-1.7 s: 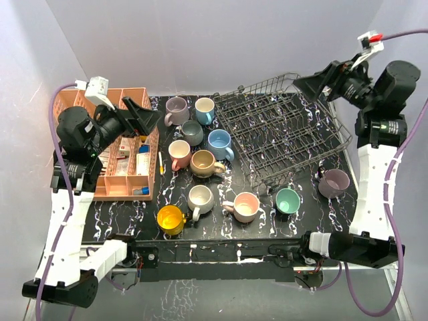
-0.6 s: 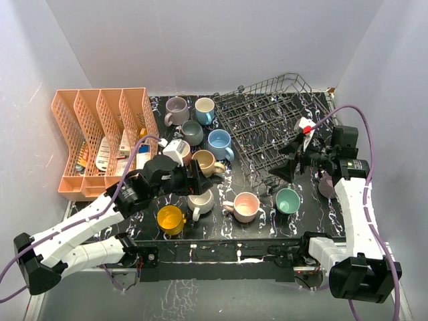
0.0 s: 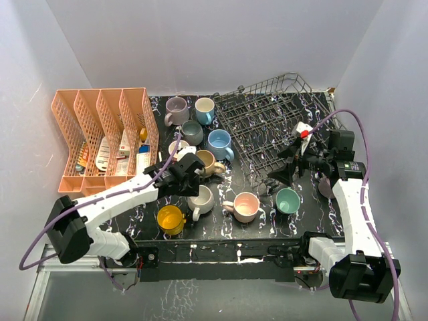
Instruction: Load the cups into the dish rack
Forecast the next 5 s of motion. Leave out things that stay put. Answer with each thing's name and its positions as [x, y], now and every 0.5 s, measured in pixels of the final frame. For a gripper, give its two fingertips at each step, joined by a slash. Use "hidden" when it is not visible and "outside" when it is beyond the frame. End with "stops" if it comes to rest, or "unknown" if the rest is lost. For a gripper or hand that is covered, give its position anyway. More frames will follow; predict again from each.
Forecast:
white speckled mug: [200, 201] [202, 200] [204, 200] [206, 194] [211, 178] [224, 152] [230, 131] [238, 127] [240, 127] [252, 125] [277, 116]
robot's left gripper: [185, 190]/[194, 190] [188, 191]/[192, 191] [191, 192]/[192, 193] [188, 191]/[190, 191] [197, 176]/[199, 176] [211, 151]/[212, 150] [223, 136]/[224, 135] [231, 132]/[232, 132] [233, 131]/[234, 130] [224, 140]/[229, 135] [201, 165]/[208, 163]
robot's right gripper: [267, 173]/[277, 155] [267, 175]/[276, 156] [267, 175]/[276, 157] [266, 177]/[273, 158] [264, 173]/[268, 158] [262, 156]/[261, 154] [246, 148]/[246, 155] [242, 139]/[241, 147] [241, 142]/[241, 144] [250, 142]/[250, 144] [276, 130]/[277, 131]

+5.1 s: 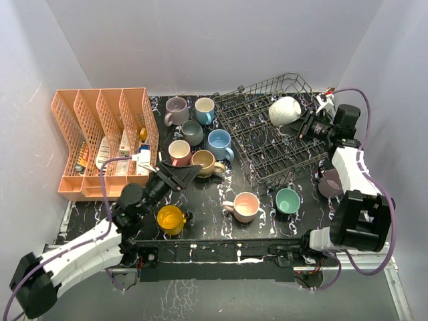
white speckled mug: [285, 112] [298, 118] [308, 126] stops
robot's left gripper: [194, 167]/[201, 165] [181, 174]/[192, 174] [179, 176]/[191, 177] [179, 177]/[191, 178] [180, 178]/[192, 178] [180, 178]/[192, 178] [175, 177]/[192, 176] [177, 181]/[193, 180] stops
robot's right gripper: [280, 128]/[282, 129] [294, 132]/[297, 133] [304, 141]/[308, 141] [306, 139]/[311, 139] [308, 134]/[319, 134] [302, 123]/[316, 119] [301, 129]/[303, 128] [307, 139]/[308, 139] [313, 140]/[314, 140] [320, 131]/[321, 131] [324, 130]/[325, 129]

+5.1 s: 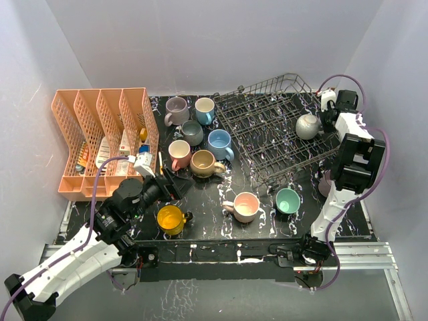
yellow mug: [172, 220] [172, 220] [172, 220] [172, 220] [172, 220] [172, 220] [170, 217] [173, 210] [185, 200] [203, 178] [224, 148]
robot's left gripper: [179, 182]/[195, 181] [178, 181]/[194, 180] [172, 178]/[191, 174] [178, 197]/[191, 189] [172, 216]/[188, 199] [170, 211]/[180, 198] [169, 209]/[175, 202] [176, 204]/[178, 202] [187, 193]/[189, 191] [213, 178]/[215, 178] [228, 153]/[229, 153]
robot's right gripper: [324, 130]/[326, 129] [317, 116]/[322, 114] [270, 144]/[274, 137] [264, 163]/[267, 155] [264, 167]/[267, 158] [265, 167]/[268, 158] [265, 167]/[269, 158] [264, 168]/[269, 158] [262, 176]/[267, 159] [263, 179]/[266, 160] [263, 173]/[264, 160]

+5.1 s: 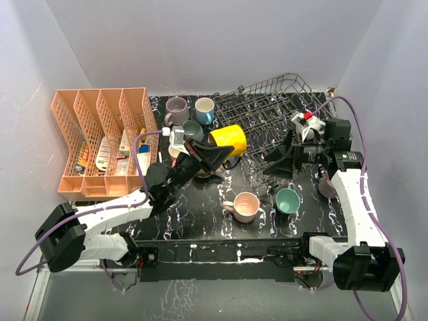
yellow mug: [229, 142] [236, 129] [242, 117] [244, 118] [243, 122] [254, 124] [268, 124] [277, 124] [283, 129] [286, 133] [288, 135]
robot's left gripper: [232, 144]/[233, 145] [241, 117]/[242, 118] [245, 116]/[246, 116] [245, 115]/[246, 116] [248, 118]/[249, 120] [225, 132]/[228, 139] [207, 161]/[221, 166] [191, 184]/[207, 186] [184, 185]/[199, 187] stops
robot's right gripper: [262, 170]/[263, 158] [249, 151]/[249, 144] [245, 136]/[243, 134] [244, 133]/[243, 133] [244, 138]/[244, 138] [250, 143]/[250, 143] [268, 140]/[269, 140] [279, 140]/[282, 139] [288, 141]/[290, 141] [290, 148]/[293, 147] [292, 148]/[299, 145]

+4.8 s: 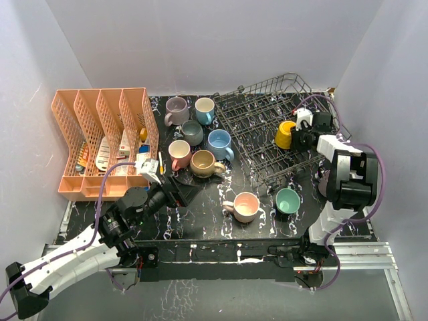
robot's left gripper: [185, 186]/[201, 187] [185, 186]/[201, 187] [185, 186]/[201, 187] [185, 185]/[200, 186] [185, 186]/[200, 186] [185, 186]/[200, 186] [190, 178]/[205, 178] [218, 173]/[234, 176] [231, 186]/[244, 202] [234, 188]/[241, 199] [239, 195]/[241, 199]
robot's right gripper: [291, 147]/[294, 146] [293, 147]/[301, 144] [294, 137]/[302, 132] [293, 145]/[294, 144] [298, 142]/[299, 141] [301, 138]/[302, 138] [287, 132]/[290, 129] [271, 156]/[274, 150] [275, 155]/[279, 149] [278, 155]/[283, 150] [280, 156]/[284, 151]

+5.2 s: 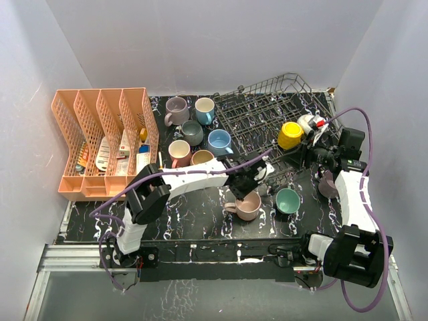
pale pink mug: [246, 205] [228, 197] [232, 172] [235, 147] [239, 131] [242, 129] [245, 128] [244, 128] [244, 129] [249, 130] [257, 120]
robot's left gripper: [240, 197]/[241, 198] [219, 190]/[220, 191] [213, 168]/[214, 168] [227, 140]/[228, 140] [239, 124]/[239, 125] [245, 121]/[245, 122] [248, 121]/[248, 122] [249, 121]/[249, 121] [242, 121]/[240, 124] [219, 138]/[221, 142] [200, 155]/[215, 157]
robot's right gripper: [280, 156]/[284, 151] [278, 159]/[281, 154] [269, 165]/[270, 158] [256, 167]/[255, 151] [253, 169]/[252, 145] [247, 158]/[245, 141] [241, 152]/[240, 141] [239, 146]/[238, 144] [239, 152]/[238, 149] [244, 152]/[244, 150] [254, 137]/[255, 135]

